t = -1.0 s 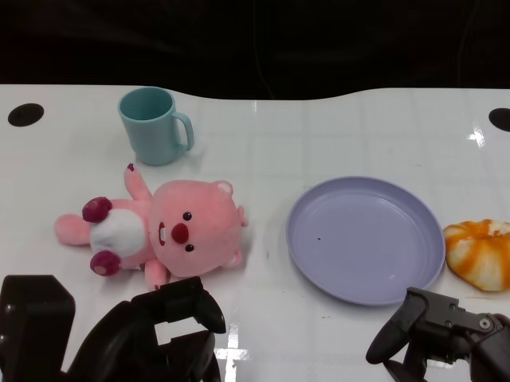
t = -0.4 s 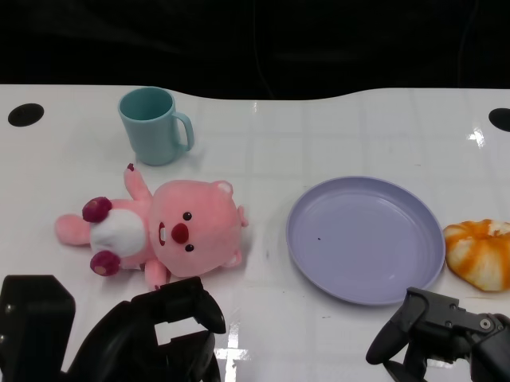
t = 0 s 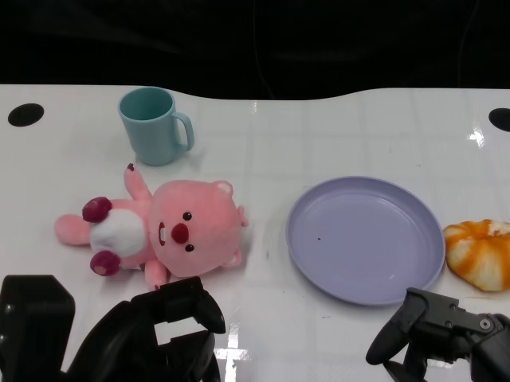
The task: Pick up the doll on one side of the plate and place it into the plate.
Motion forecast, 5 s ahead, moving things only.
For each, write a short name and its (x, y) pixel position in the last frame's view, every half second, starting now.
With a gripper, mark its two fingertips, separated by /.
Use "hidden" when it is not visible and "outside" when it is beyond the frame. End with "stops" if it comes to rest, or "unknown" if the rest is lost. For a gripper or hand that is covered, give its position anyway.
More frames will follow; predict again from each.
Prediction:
pink plush doll: (161, 228) (161, 228) (161, 228) (161, 228) (161, 228) (161, 228) (162, 228) (166, 232) (169, 235) (186, 229) (222, 208)
left gripper: (212, 334)/(222, 331) (209, 314)/(230, 294) (204, 292)/(215, 216) (165, 264)/(171, 157) (143, 256)/(158, 158) (134, 256)/(150, 176) (136, 257)/(152, 193) (142, 260)/(155, 198) (148, 263)/(159, 204) (164, 258)/(176, 198) (197, 241)/(212, 175)
right gripper: (384, 361)/(369, 360) (381, 360)/(366, 360) (381, 357)/(366, 356) (382, 357)/(367, 356) (382, 359)/(367, 358) (382, 363)/(367, 362) (382, 366)/(367, 364) (381, 366)/(366, 365) (381, 367)/(365, 366) (379, 368)/(363, 367) (375, 369)/(359, 368)

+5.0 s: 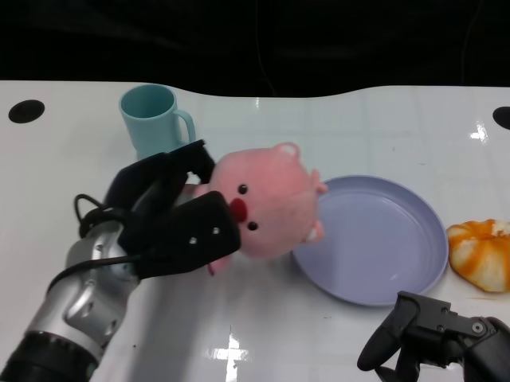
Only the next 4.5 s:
pink plush doll: (222, 208) (295, 204) (349, 213) (354, 228) stops
left gripper: (197, 241)/(212, 175) (271, 236)/(284, 169) (321, 243)/(335, 177) (327, 248)/(349, 171) (336, 244)/(361, 131) (322, 253)/(339, 137) (292, 270)/(306, 165) (247, 271)/(276, 233) (217, 308)/(244, 307) (206, 330)/(226, 333)
right gripper: (375, 369)/(359, 368) (372, 371)/(356, 370) (368, 376)/(353, 375) (367, 376)/(352, 376) (373, 373)/(358, 372) (375, 373)/(360, 371) (375, 371)/(360, 369) (375, 369)/(359, 367) (376, 367)/(361, 366) (381, 368)/(366, 367)

